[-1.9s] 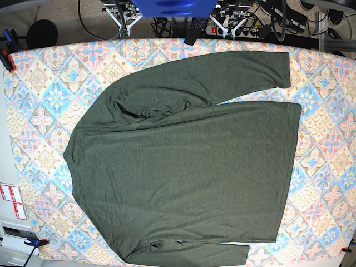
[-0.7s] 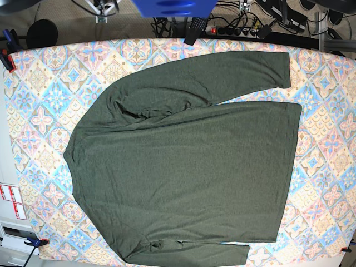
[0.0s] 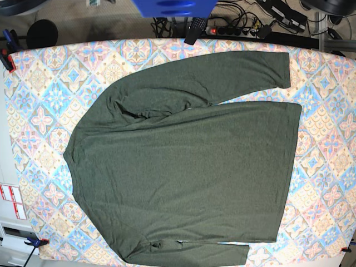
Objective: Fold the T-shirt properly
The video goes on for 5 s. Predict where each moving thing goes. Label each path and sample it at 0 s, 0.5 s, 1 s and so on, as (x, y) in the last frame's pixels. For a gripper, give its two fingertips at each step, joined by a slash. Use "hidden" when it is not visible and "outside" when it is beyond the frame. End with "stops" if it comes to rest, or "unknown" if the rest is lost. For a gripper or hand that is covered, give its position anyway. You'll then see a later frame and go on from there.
robot's left gripper: outside (255, 21)/(255, 21) (281, 51)/(275, 51) (296, 61)/(286, 64) (296, 56)/(282, 61) (279, 58)/(267, 61) (271, 59)/(270, 59) stops
robot's right gripper: outside (81, 20)/(80, 20) (81, 27)/(80, 27) (94, 29)/(93, 29) (96, 29)/(95, 29) (96, 37)/(95, 37) (102, 38)/(102, 38) (115, 74)/(114, 74) (118, 88)/(108, 89) (107, 93)/(99, 90) (106, 97)/(97, 92)

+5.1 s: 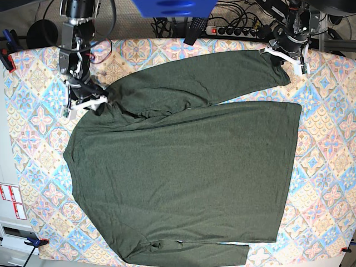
dark green long-sleeved T-shirt: (187, 159) (188, 159) (188, 158) (186, 166) (184, 175) (184, 178) (184, 178) (184, 178) (184, 178) (184, 184) (184, 191)
robot's left gripper: (270, 59)/(269, 59) (271, 59)/(270, 59) (281, 59)/(280, 59) (285, 90)/(284, 90) (299, 133)/(298, 133) (299, 126)/(298, 127) (296, 113)/(282, 118) (298, 103)/(283, 109) (281, 112)/(280, 112) (295, 140)/(294, 140) (294, 162)/(293, 162)
robot's right gripper: (106, 102)/(97, 97) (112, 103)/(107, 101) (103, 94)/(103, 93) (99, 98)/(98, 97) (98, 114)/(97, 114) (97, 130)/(97, 130) (98, 126)/(97, 125) (98, 122)/(98, 122) (99, 121)/(98, 121) (98, 125)/(98, 125) (98, 146)/(97, 146)

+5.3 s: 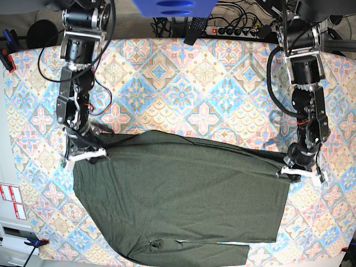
dark green long-sleeved T-shirt: (184, 196) (183, 197) (183, 197) (183, 197) (183, 197) (183, 197) (183, 197) (183, 197) (180, 185) (179, 163) (178, 145)
robot's left gripper: (290, 174)/(289, 174) (282, 179)/(281, 180) (284, 163)/(278, 167) (292, 142)/(277, 153) (281, 147)/(267, 159) (266, 158)/(252, 167) (257, 161)/(256, 161) (258, 160)/(257, 160) (263, 146)/(262, 147) (277, 115)/(276, 116) (281, 82)/(280, 82)
robot's right gripper: (100, 154)/(100, 154) (102, 166)/(102, 166) (100, 162)/(93, 158) (95, 149)/(87, 143) (97, 149)/(89, 143) (97, 148)/(89, 141) (86, 137)/(78, 127) (93, 147)/(87, 140) (81, 141)/(81, 140) (73, 112)/(72, 112) (61, 87)/(60, 87)

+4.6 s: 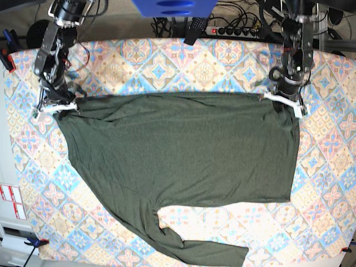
dark green long-sleeved T-shirt: (179, 158) (178, 142) (176, 132) (175, 130) (173, 129) (173, 129) (173, 129) (173, 129) (172, 127) (171, 125) (171, 125)
robot's left gripper: (276, 109)/(275, 109) (283, 78)/(282, 78) (286, 78)/(282, 79) (294, 81)/(277, 87) (308, 117)/(291, 126) (302, 141)/(288, 153) (295, 149)/(283, 162) (271, 153)/(259, 161) (258, 145)/(257, 146) (266, 137)/(265, 138) (267, 132)/(266, 133)
robot's right gripper: (71, 109)/(70, 109) (58, 82)/(57, 82) (61, 72)/(60, 71) (63, 70)/(58, 66) (52, 73)/(46, 68) (48, 96)/(42, 91) (62, 103)/(55, 98) (59, 107)/(52, 103) (57, 122)/(50, 117) (72, 142)/(61, 137) (85, 147)/(73, 145)

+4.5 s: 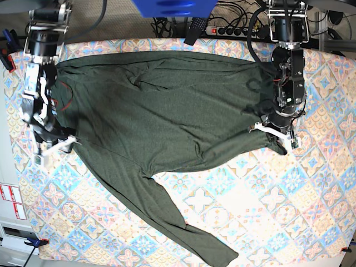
dark green long-sleeved T-shirt: (171, 125) (171, 125) (171, 124) (171, 123) (171, 120) (170, 112) (169, 107) stops
robot's left gripper: (266, 137)/(265, 138) (267, 132)/(266, 133) (271, 130)/(269, 130) (271, 130)/(269, 130) (277, 135)/(276, 135) (283, 130)/(282, 130) (298, 116)/(297, 116) (284, 102)/(282, 102) (312, 104)/(291, 110) (300, 108)/(279, 116) (299, 103)/(278, 111)
robot's right gripper: (72, 142)/(61, 137) (85, 147)/(73, 145) (87, 146)/(75, 146) (93, 145)/(93, 145) (84, 142)/(83, 142) (67, 122)/(66, 122) (64, 103)/(63, 103) (66, 91)/(65, 91) (70, 99)/(62, 100) (101, 151)/(93, 153) (112, 146)/(101, 148)

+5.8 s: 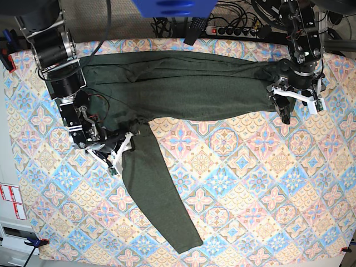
dark green long-sleeved T-shirt: (167, 107) (169, 103) (168, 100) (168, 98) (169, 97) (169, 97) (169, 97) (169, 97) (169, 96) (172, 92) (176, 89)
robot's left gripper: (299, 103)/(277, 111) (299, 102)/(277, 110) (298, 102)/(276, 111) (297, 103)/(275, 111) (266, 125)/(243, 129) (220, 153)/(197, 155) (192, 159)/(170, 162) (181, 157)/(158, 157) (160, 149)/(159, 149) (195, 145)/(194, 145) (239, 113)/(238, 113)
robot's right gripper: (132, 138)/(122, 142) (133, 141)/(132, 141) (135, 106)/(134, 107) (155, 64)/(154, 64) (148, 80)/(140, 89) (135, 97)/(125, 105) (124, 108)/(114, 115) (124, 109)/(114, 116) (125, 108)/(115, 116) (120, 106)/(110, 113) (121, 106)/(110, 113)

